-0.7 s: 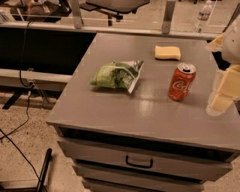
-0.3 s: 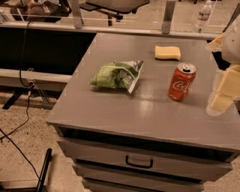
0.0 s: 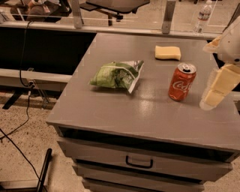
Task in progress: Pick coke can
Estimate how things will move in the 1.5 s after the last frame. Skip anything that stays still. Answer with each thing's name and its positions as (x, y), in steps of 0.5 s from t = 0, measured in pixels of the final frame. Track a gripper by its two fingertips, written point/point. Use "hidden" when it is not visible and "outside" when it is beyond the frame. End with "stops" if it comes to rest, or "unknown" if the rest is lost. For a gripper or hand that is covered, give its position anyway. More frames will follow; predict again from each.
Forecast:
robot gripper with yellow fingers: (204, 107)/(204, 49) (196, 96)/(202, 48) (188, 88)/(197, 48) (183, 82)/(189, 58)

